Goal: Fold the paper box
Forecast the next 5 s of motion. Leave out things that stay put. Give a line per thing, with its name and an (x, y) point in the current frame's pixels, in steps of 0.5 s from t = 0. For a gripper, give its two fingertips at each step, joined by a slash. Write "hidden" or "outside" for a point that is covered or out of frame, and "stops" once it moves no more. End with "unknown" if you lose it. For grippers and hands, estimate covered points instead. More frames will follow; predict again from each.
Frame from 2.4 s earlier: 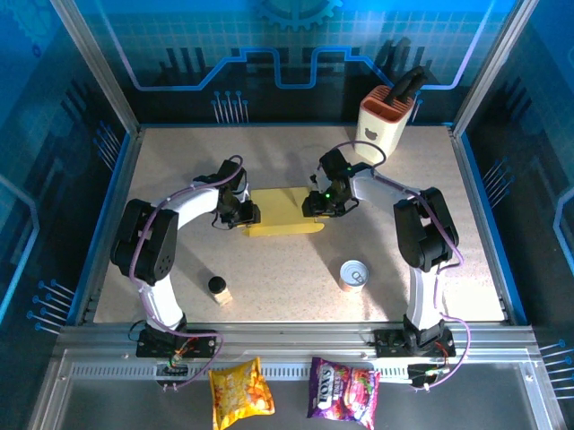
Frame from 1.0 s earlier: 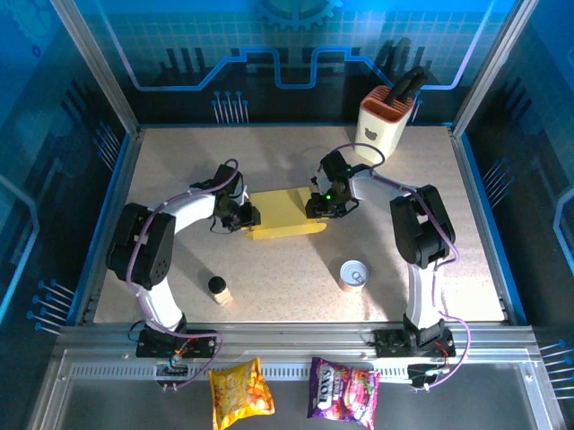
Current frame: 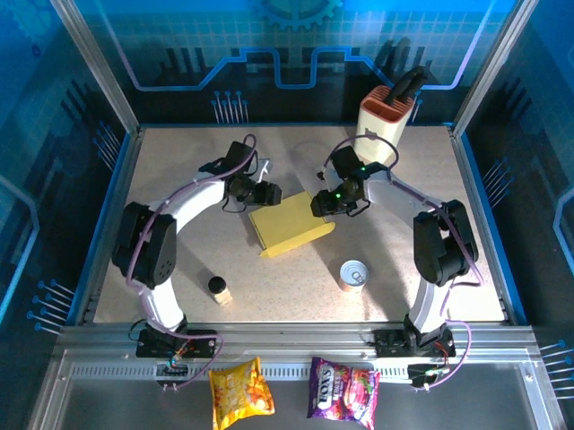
robot's left gripper: (266, 200)/(279, 200) (277, 201)/(288, 203) (287, 206)/(294, 208) (281, 205)/(286, 207) (281, 207)/(284, 208) (280, 208)/(283, 210) (279, 210)/(281, 211) (279, 209)/(280, 210) (279, 209)/(279, 209) (277, 208)/(277, 208) (273, 207)/(277, 209)
robot's right gripper: (316, 213)/(328, 211) (317, 211)/(330, 209) (318, 209)/(331, 207) (319, 211)/(332, 208) (320, 210)/(332, 208) (320, 209)/(333, 207) (318, 212)/(330, 205) (311, 247)/(310, 225) (316, 259)/(307, 232) (313, 256)/(303, 229) (312, 252)/(302, 223)

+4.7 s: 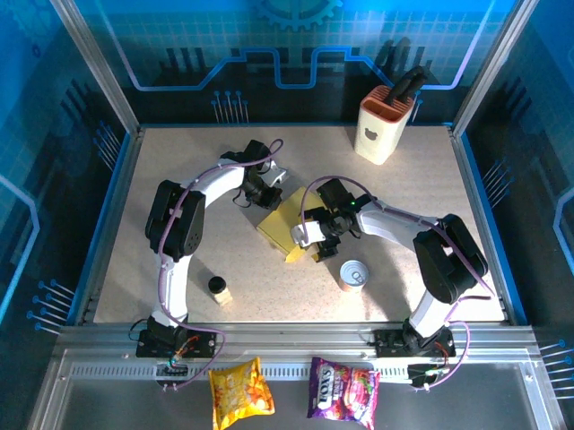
robot's left gripper: (276, 207)/(276, 208) (270, 208)/(277, 210) (253, 226)/(271, 225) (262, 235)/(278, 227) (262, 230)/(277, 223) (256, 225)/(271, 219) (258, 205)/(273, 206) (269, 207)/(277, 213) (271, 210)/(275, 214) (269, 209)/(273, 212) (267, 206)/(271, 209)
robot's right gripper: (313, 255)/(302, 227) (314, 246)/(306, 217) (307, 187)/(320, 176) (313, 196)/(326, 196) (312, 207)/(325, 207) (308, 230)/(322, 230) (314, 218)/(330, 217) (317, 211)/(332, 208) stops

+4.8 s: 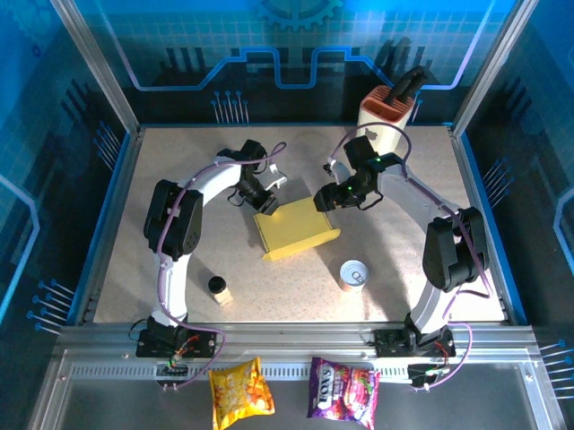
yellow paper box: (295, 228) (295, 228) (295, 228) (295, 228) (293, 224) (290, 215) (288, 207) (290, 207) (294, 217) (296, 230) (295, 235)
robot's left gripper: (268, 208)/(273, 212) (266, 207)/(269, 210) (265, 209)/(268, 211) (266, 209)/(268, 211) (264, 207)/(266, 209) (261, 206)/(264, 208) (261, 205)/(264, 207) (260, 203)/(262, 206) (250, 181)/(254, 185) (242, 188)/(252, 196) (247, 200)/(257, 211)
robot's right gripper: (317, 208)/(333, 205) (317, 208)/(333, 204) (317, 206)/(332, 199) (307, 253)/(304, 225) (311, 254)/(302, 227) (307, 235)/(300, 210) (304, 217)/(299, 200) (303, 209)/(300, 198) (307, 218)/(305, 209) (304, 232)/(302, 221) (306, 238)/(304, 222)

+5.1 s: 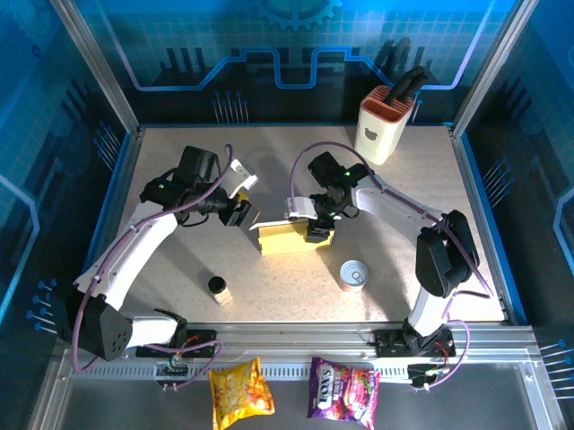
robot's left gripper: (247, 201)/(258, 213) (257, 211)/(266, 232) (271, 216)/(278, 238) (272, 223)/(277, 241) (273, 229)/(276, 240) stops
robot's right gripper: (306, 238)/(303, 220) (306, 222)/(307, 199) (326, 199)/(340, 178) (337, 191)/(359, 173) (337, 203)/(354, 191) (327, 221)/(339, 211) (329, 220)/(336, 214) (329, 220)/(335, 216) (331, 219)/(335, 217) stops

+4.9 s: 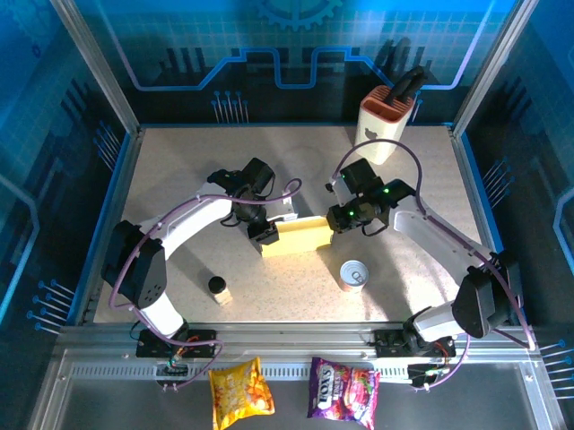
robot's left gripper: (273, 230)/(276, 239) (273, 229)/(275, 239) (272, 229)/(275, 239) (272, 229)/(275, 239) (272, 229)/(275, 239) (272, 229)/(275, 239) (271, 223)/(276, 237) (255, 216)/(268, 227) (251, 231)/(259, 235) stops

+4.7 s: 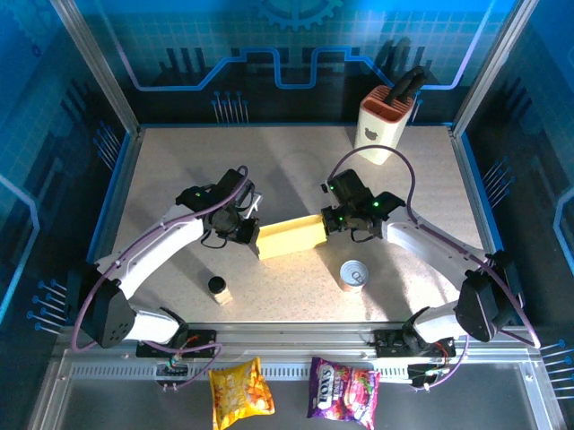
robot's left gripper: (250, 237)/(254, 238) (254, 234)/(259, 234) (254, 234)/(257, 234) (248, 235)/(259, 236) (248, 218)/(264, 226) (256, 230)/(263, 252) (258, 231)/(260, 247) (257, 232)/(259, 244) (261, 224)/(265, 242) (267, 221)/(270, 233) (268, 221)/(271, 230)

